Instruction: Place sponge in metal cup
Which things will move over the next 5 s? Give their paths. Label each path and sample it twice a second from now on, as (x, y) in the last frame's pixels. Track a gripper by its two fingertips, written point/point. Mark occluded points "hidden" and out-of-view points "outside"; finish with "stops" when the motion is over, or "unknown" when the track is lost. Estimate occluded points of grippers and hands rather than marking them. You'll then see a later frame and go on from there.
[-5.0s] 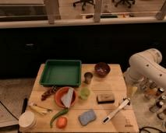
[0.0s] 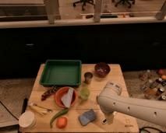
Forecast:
robot's right gripper: (110, 123)/(100, 103) (108, 124)/(98, 104) (108, 124)/(97, 105) (107, 124)/(96, 106) (107, 124)/(95, 106) (107, 124)/(94, 107) (107, 123)/(94, 107) (107, 123)/(93, 107) (107, 122)/(92, 108) stops

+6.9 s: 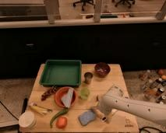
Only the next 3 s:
blue sponge: (87, 117) (87, 117) (87, 117) (87, 117) (88, 117) (90, 117) (91, 116)
robot's right gripper: (107, 120)/(92, 108) (106, 121)/(90, 109) (104, 121)/(89, 108) (100, 123)/(85, 110) (97, 124)/(84, 113) (92, 121)/(88, 117) (93, 117)/(92, 116)

